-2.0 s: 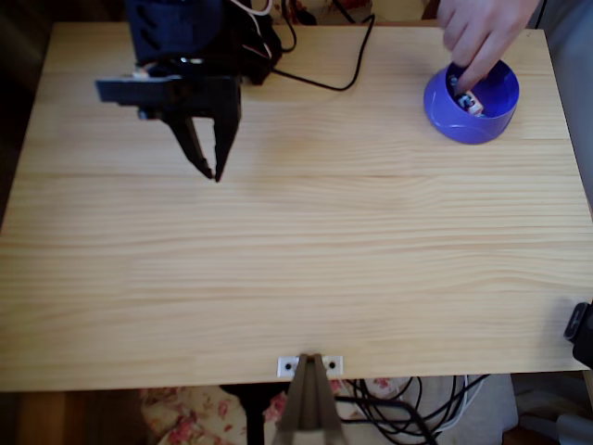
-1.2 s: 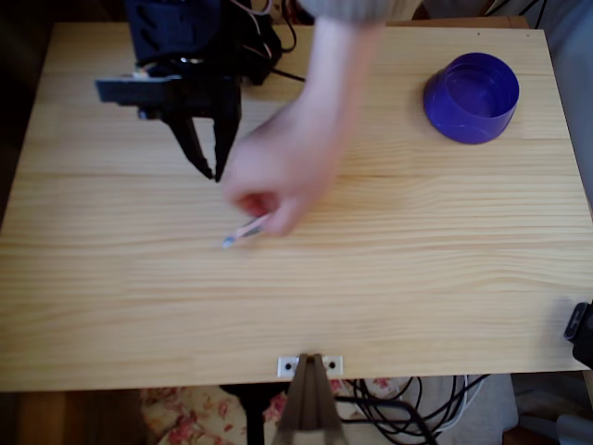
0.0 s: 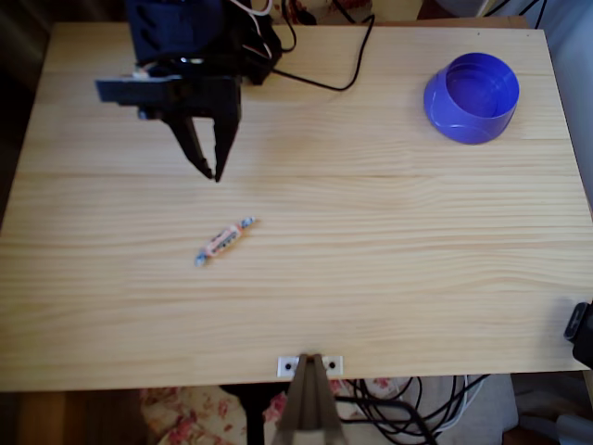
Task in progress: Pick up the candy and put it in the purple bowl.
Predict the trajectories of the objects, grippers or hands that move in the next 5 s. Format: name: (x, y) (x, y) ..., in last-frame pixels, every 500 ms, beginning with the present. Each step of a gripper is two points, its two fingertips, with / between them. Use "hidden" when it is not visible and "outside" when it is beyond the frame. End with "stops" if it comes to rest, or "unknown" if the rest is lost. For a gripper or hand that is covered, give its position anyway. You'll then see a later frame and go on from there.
gripper: (215, 181)/(215, 181) (215, 181)/(215, 181) (215, 181)/(215, 181) (218, 181)/(218, 181) (217, 181)/(217, 181) (215, 176)/(215, 176) (179, 178)/(179, 178) (182, 220)/(181, 220) (208, 210)/(207, 210) (219, 229)/(217, 227) (228, 230)/(217, 219)

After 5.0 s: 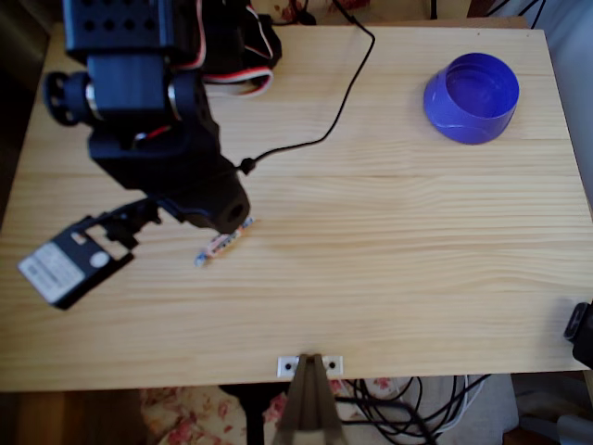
wrapped candy: (224, 241) (224, 241) (224, 240) (222, 237) (207, 225) (208, 189) (263, 131) (317, 73) (391, 30) (492, 11) (525, 48)
gripper: (228, 230)/(217, 219) (233, 247)/(222, 236) (220, 247)/(210, 236) (221, 245)/(210, 234) (217, 241)/(212, 234) (162, 201)/(157, 193) (225, 110)/(216, 104) (296, 71)/(285, 71) (400, 22)/(392, 31) (506, 7)/(501, 17) (540, 43)/(536, 52)

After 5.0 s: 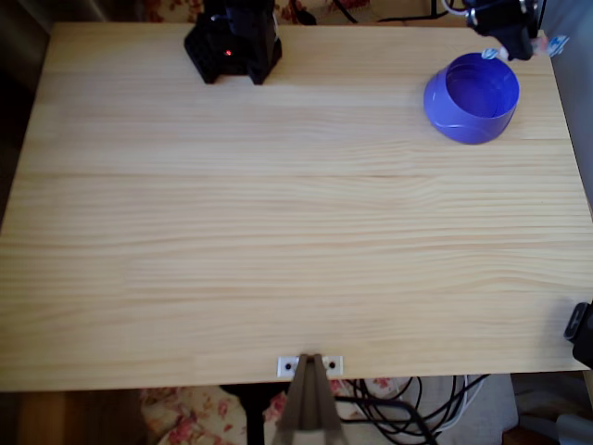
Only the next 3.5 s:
wrapped candy: (525, 48) (477, 103) stops
gripper: (540, 43)/(536, 52) (539, 54)/(529, 76) (526, 95)/(526, 95) (408, 120)/(408, 120) (282, 170)/(282, 170) (201, 167)/(201, 167) stops

